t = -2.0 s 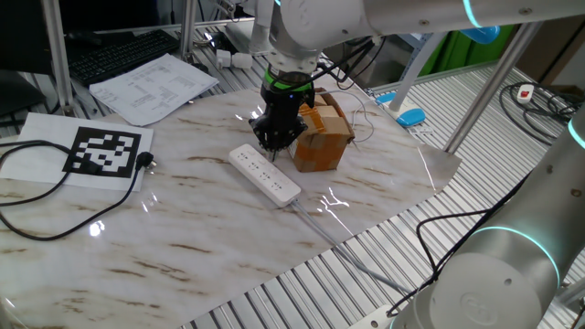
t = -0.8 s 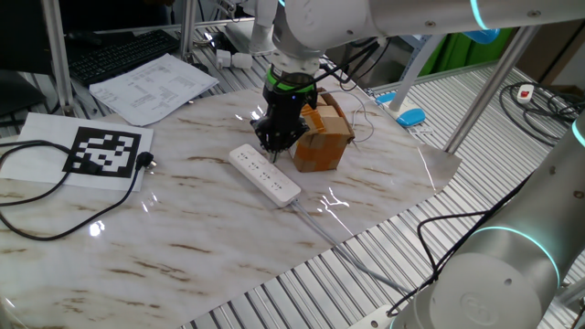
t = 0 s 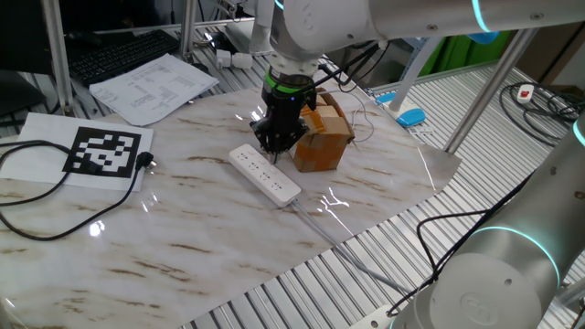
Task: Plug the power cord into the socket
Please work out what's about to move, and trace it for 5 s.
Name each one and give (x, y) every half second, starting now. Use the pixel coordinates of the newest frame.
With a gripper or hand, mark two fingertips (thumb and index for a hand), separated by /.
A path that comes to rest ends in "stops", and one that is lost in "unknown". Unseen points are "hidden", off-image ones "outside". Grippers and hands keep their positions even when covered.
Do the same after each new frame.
gripper: (271, 162)/(271, 162) (271, 163)/(271, 163) (271, 165)/(271, 165) (272, 167)/(272, 167) (271, 164)/(271, 164) (274, 156)/(274, 156) (270, 147)/(270, 147) (266, 138)/(266, 138) (258, 129)/(263, 131) (255, 122)/(260, 126) (260, 121)/(265, 125)

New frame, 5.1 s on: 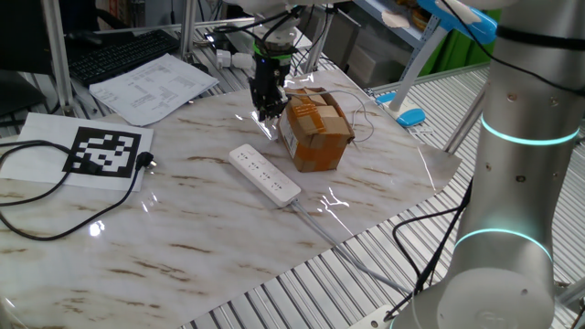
human hand: outside outside (173, 72)/(185, 73) (217, 101)/(227, 103) (262, 113)/(272, 113) (288, 101)/(300, 96) (284, 102)/(294, 101) (280, 105)/(287, 107) (275, 107)/(280, 112) (277, 113)/(279, 120) (276, 119)/(278, 125)
gripper: (262, 119)/(267, 123) (261, 115)/(266, 120) (260, 113)/(269, 121) (258, 111)/(269, 118) (253, 106)/(266, 112) (254, 103)/(268, 109) (253, 103)/(267, 108) (255, 104)/(270, 109) stops

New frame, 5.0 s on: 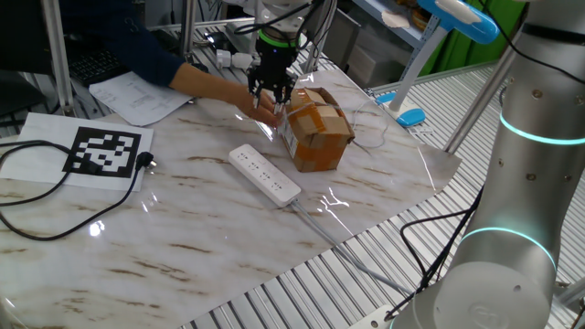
human hand: (276, 119)/(278, 125) (275, 122)/(271, 131) (250, 108)/(247, 119) (205, 55)/(213, 58) (168, 40)/(177, 40) (121, 33)/(130, 30) (84, 27)/(92, 22) stops
gripper: (258, 105)/(273, 110) (258, 106)/(272, 110) (258, 107)/(273, 112) (258, 106)/(272, 112) (258, 108)/(271, 115) (258, 113)/(269, 120) (258, 120)/(268, 128) (262, 125)/(275, 138) stops

